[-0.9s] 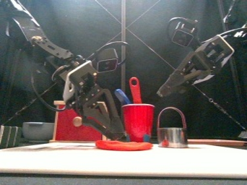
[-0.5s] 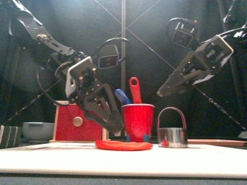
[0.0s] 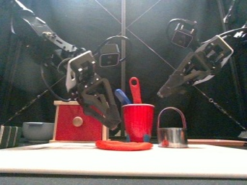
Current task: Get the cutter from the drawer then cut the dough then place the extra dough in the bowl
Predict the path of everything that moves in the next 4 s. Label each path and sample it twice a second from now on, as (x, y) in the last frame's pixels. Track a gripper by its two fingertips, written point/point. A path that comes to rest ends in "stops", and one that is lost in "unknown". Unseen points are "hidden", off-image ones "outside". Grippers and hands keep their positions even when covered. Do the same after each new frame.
red dough ring: (124, 146) (124, 146) (124, 146) (124, 146) (120, 140) (99, 112) (78, 84) (65, 72) (64, 79)
left gripper: (112, 129)/(119, 124) (112, 135)/(119, 131) (116, 142)/(120, 139) (119, 144)/(122, 142) (117, 137)/(120, 135) (98, 103)/(100, 101) (79, 69)/(81, 67) (66, 56)/(69, 53) (64, 64)/(66, 62)
right gripper: (161, 98)/(157, 94) (161, 98)/(157, 94) (161, 101)/(158, 97) (161, 102)/(158, 98) (161, 103)/(158, 99) (161, 103)/(158, 99) (161, 103)/(158, 99) (161, 104)/(158, 100) (161, 105)/(158, 102)

